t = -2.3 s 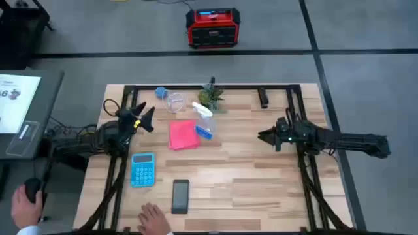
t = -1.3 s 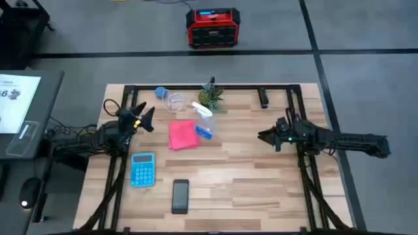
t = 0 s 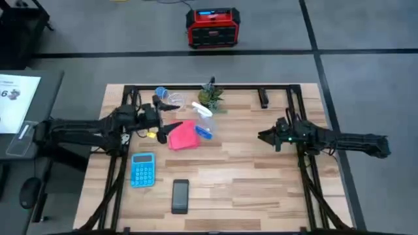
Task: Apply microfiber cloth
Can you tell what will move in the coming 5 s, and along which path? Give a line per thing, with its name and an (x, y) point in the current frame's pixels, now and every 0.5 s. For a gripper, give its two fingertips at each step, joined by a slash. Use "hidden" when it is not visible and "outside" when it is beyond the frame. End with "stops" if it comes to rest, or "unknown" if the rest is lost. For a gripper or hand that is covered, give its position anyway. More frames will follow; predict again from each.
clear spray bottle: (204, 122) (204, 122) (204, 122) (212, 138) (227, 165) (245, 190) stops
left gripper: (180, 107)/(183, 122) (193, 101)/(193, 115) (205, 105)/(202, 117) (217, 126)/(214, 134) (233, 156)/(229, 162) (254, 179)/(249, 186) (247, 167)/(241, 178) (240, 155)/(233, 170) (227, 144)/(222, 161) (200, 134)/(200, 150) (192, 130)/(193, 145)
right gripper: (258, 133)/(257, 137) (258, 133)/(257, 137) (258, 133)/(257, 137) (258, 133)/(257, 137) (258, 133)/(257, 137) (258, 133)/(257, 137) (258, 133)/(257, 137) (258, 133)/(257, 137) (258, 133)/(257, 137) (256, 130)/(256, 134) (240, 123)/(240, 128)

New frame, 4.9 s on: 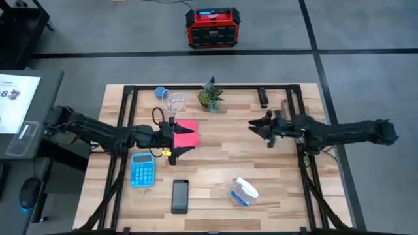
pink microfiber cloth: (184, 134) (184, 134) (184, 134) (191, 146) (197, 157) (204, 168) (204, 168) (205, 169) (207, 167) (208, 165) (209, 163)
black smartphone: (180, 196) (180, 196) (180, 196) (180, 196) (180, 196) (180, 196) (180, 196) (180, 196) (181, 193) (182, 188) (184, 183)
left gripper: (195, 131)/(195, 147) (182, 124)/(185, 140) (177, 128)/(180, 142) (175, 134)/(178, 148) (174, 140)/(176, 154) (172, 146)/(174, 159) (165, 178)/(169, 191) (174, 196)/(177, 207) (177, 197)/(180, 206) (178, 195)/(182, 201) (180, 193)/(184, 197)
right gripper: (248, 122)/(249, 127) (206, 126)/(205, 133) (185, 128)/(184, 136) (191, 139)/(190, 146) (197, 151)/(197, 156) (203, 163)/(203, 166) (194, 165)/(196, 172) (187, 168)/(190, 177) (187, 167)/(189, 175) (189, 164)/(190, 171) (191, 161)/(190, 167)

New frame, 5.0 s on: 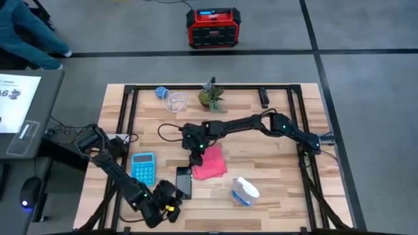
black smartphone: (184, 183) (184, 178) (184, 178) (184, 177) (184, 175) (183, 173) (183, 170) (182, 168) (176, 161) stops
left gripper: (180, 193)/(184, 197) (181, 183)/(185, 189) (181, 186)/(187, 191) (182, 183)/(189, 188) (183, 181)/(190, 187) (179, 176)/(192, 184) (174, 172)/(192, 181) (172, 168)/(192, 178) (166, 166)/(183, 175) (160, 165)/(174, 171) (160, 161)/(171, 167)
right gripper: (191, 161)/(190, 167) (191, 161)/(191, 168) (191, 163)/(189, 170) (190, 161)/(189, 168) (190, 160)/(188, 167) (188, 159)/(187, 165) (187, 156)/(187, 162) (187, 153)/(188, 159) (187, 156)/(189, 161) stops

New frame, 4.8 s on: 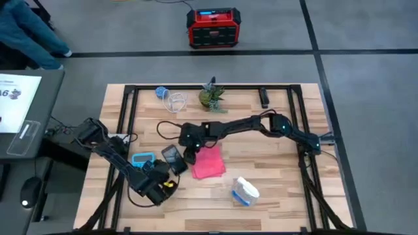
black smartphone: (174, 160) (176, 157) (177, 156) (177, 155) (176, 154) (177, 152) (184, 141) (199, 137) (206, 136) (213, 135) (215, 137)
left gripper: (159, 161)/(169, 167) (161, 160)/(173, 167) (162, 158)/(175, 166) (162, 156)/(175, 165) (162, 154)/(175, 163) (162, 156)/(173, 164) (169, 161)/(174, 164) (177, 139)/(183, 144) (191, 139)/(196, 146) (205, 140)/(208, 148) (211, 141)/(214, 149)
right gripper: (185, 157)/(187, 163) (184, 158)/(186, 164) (183, 157)/(185, 163) (184, 156)/(186, 161) (185, 154)/(187, 159) (186, 151)/(188, 156) (191, 141)/(193, 146) (201, 141)/(202, 145) (209, 139)/(210, 143) (218, 137)/(219, 141) (221, 136)/(222, 140)

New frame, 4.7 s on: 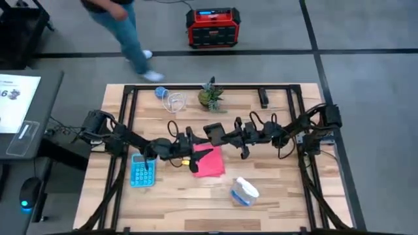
black smartphone: (216, 134) (214, 138) (211, 142) (209, 146) (208, 148) (208, 148) (206, 150) stops
left gripper: (210, 140)/(214, 149) (211, 142)/(214, 149) (211, 144)/(215, 149) (212, 146)/(216, 149) (211, 148)/(215, 151) (211, 148)/(215, 151) (209, 150)/(213, 153) stops
right gripper: (221, 136)/(222, 140) (221, 136)/(222, 141) (221, 136)/(222, 142) (221, 136)/(222, 143) (257, 170)/(262, 179) (266, 181)/(272, 192) (255, 176)/(263, 191) (246, 173)/(256, 191) (243, 175)/(253, 195) (241, 178)/(250, 198) (238, 177)/(248, 198)

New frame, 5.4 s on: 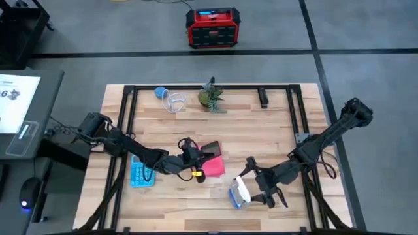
clear spray bottle: (239, 193) (239, 193) (238, 191) (237, 189) (237, 182) (239, 172) (243, 163) (254, 157) (265, 150) (268, 149) (269, 149)
black smartphone: (207, 151) (219, 145) (219, 144) (219, 146) (215, 149) (209, 153) (205, 157) stops
left gripper: (210, 152)/(214, 155) (219, 145)/(223, 148) (220, 145)/(224, 148) (220, 147)/(223, 150) (215, 150)/(219, 153) (209, 154)/(212, 157) (203, 157)/(207, 160) stops
right gripper: (238, 177)/(248, 198) (238, 177)/(248, 198) (239, 178)/(248, 195) (240, 179)/(248, 191) (242, 173)/(246, 183) (243, 161)/(244, 173) (246, 151)/(244, 164) (256, 145)/(253, 156) (266, 138)/(263, 148) (271, 130)/(267, 143) (248, 155)/(250, 171)

